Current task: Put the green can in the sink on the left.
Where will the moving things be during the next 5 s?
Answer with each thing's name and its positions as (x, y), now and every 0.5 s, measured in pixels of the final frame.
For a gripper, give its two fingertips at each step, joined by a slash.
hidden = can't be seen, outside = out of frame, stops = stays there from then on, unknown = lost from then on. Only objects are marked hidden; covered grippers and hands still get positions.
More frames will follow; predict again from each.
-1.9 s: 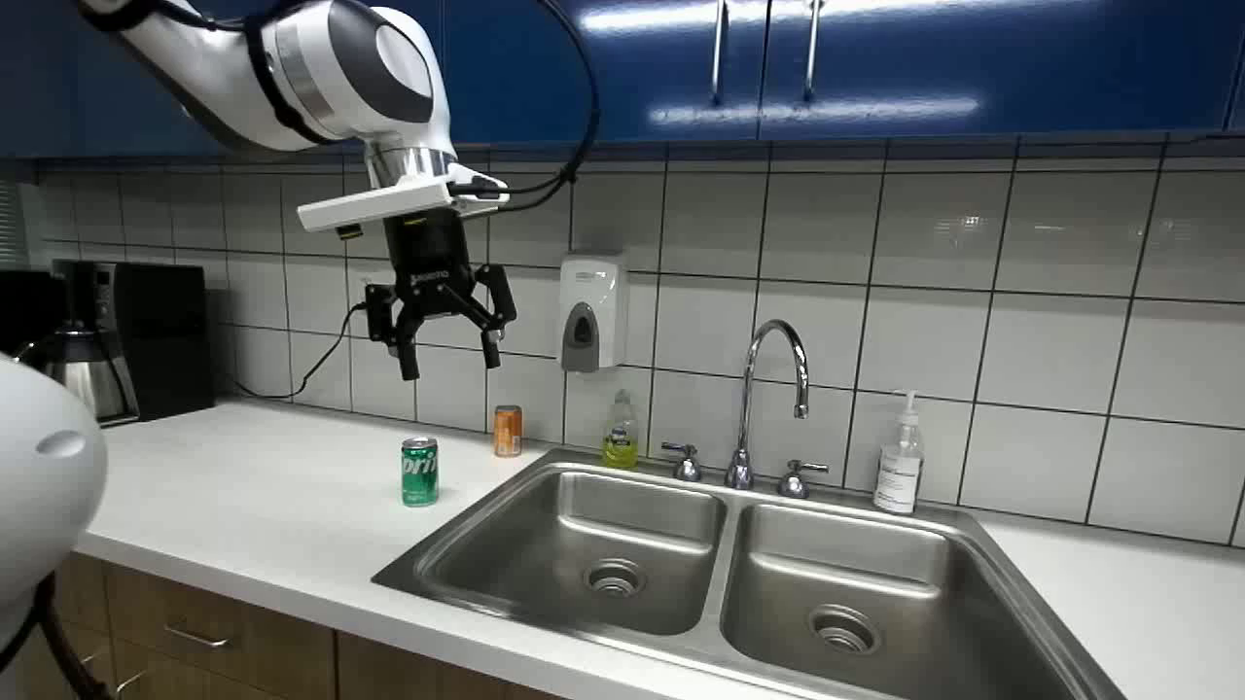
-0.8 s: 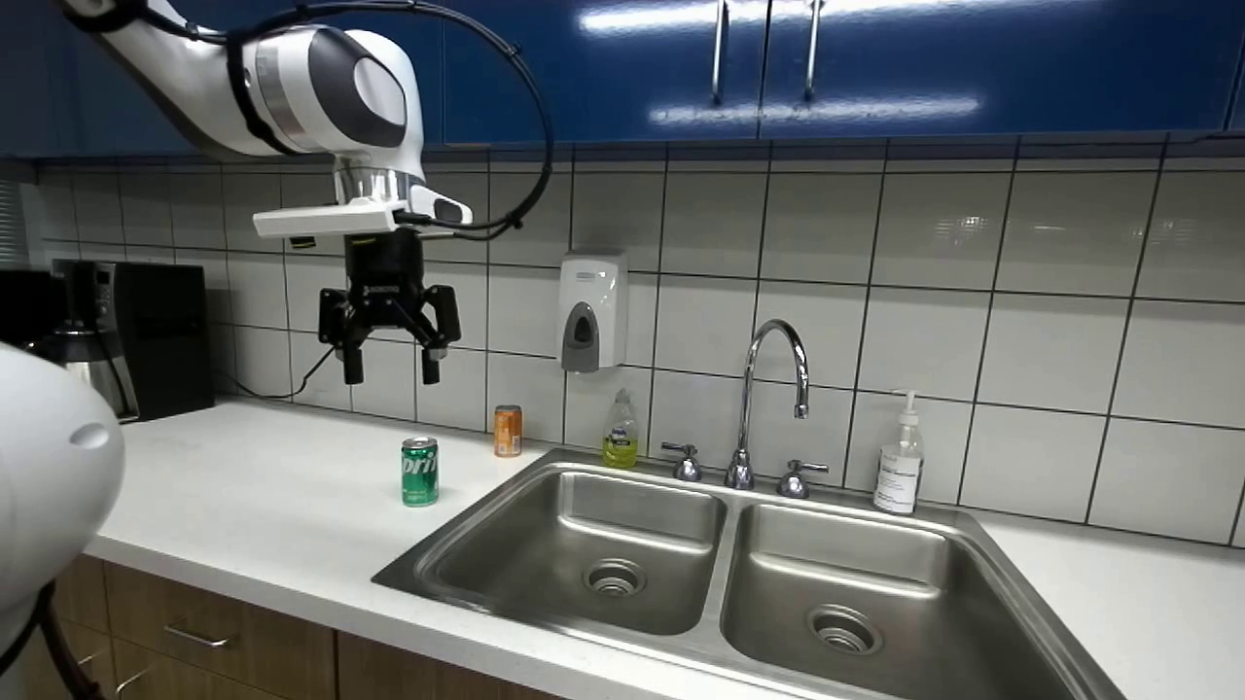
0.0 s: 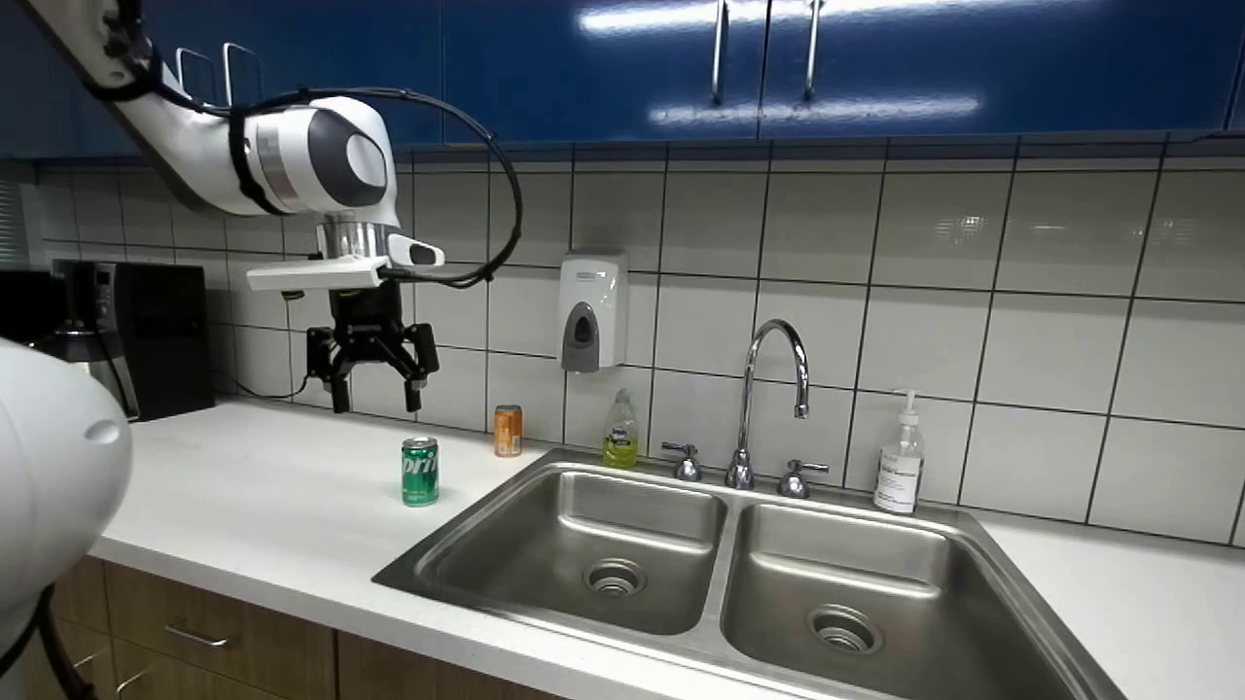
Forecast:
gripper: (414, 410)/(345, 412) (431, 446)/(369, 449) (428, 460)/(368, 463) (421, 462)/(363, 465) (421, 465)/(365, 467) (435, 460)/(382, 462) (439, 458)/(387, 459) (442, 457)/(391, 458) (447, 457)/(397, 458) (454, 458)/(405, 459) (448, 462)/(415, 463)

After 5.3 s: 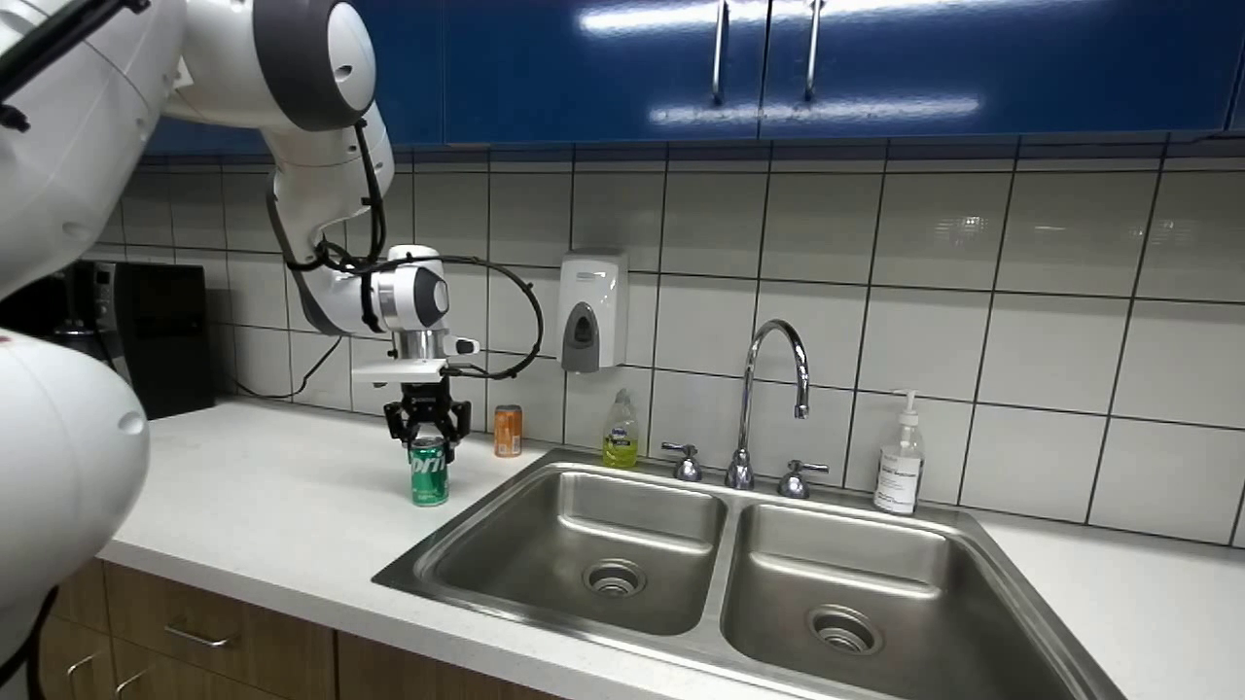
green soda can: (428, 473) (431, 455) (458, 451) (498, 454) (537, 457) (572, 481) (596, 518) (604, 553) (607, 577) (605, 584) (604, 592)
gripper: (449, 462)/(416, 462) (450, 446)/(417, 446) (462, 434)/(430, 435) (513, 436)/(481, 437) (556, 447)/(524, 446) (592, 472)/(560, 469) (618, 510)/(585, 506) (625, 546)/(593, 540) (628, 568)/(595, 562) (627, 581)/(594, 575) (625, 590)/(593, 583)

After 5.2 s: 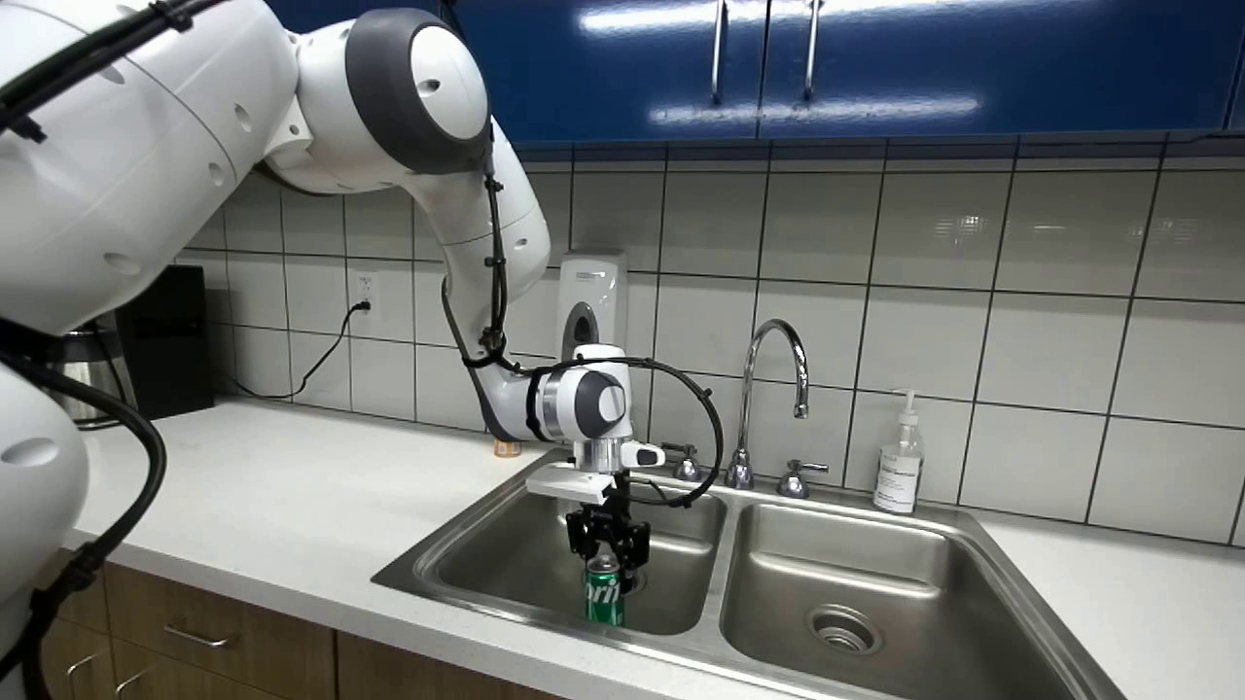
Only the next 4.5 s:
gripper: (625, 593)/(593, 586) (625, 596)/(593, 588) (633, 591)/(590, 581) (649, 568)/(603, 558) (660, 522)/(612, 515) (631, 497)/(577, 494) (592, 485)/(534, 483) (555, 472)/(488, 474) (524, 462)/(452, 466) (511, 456)/(437, 461)

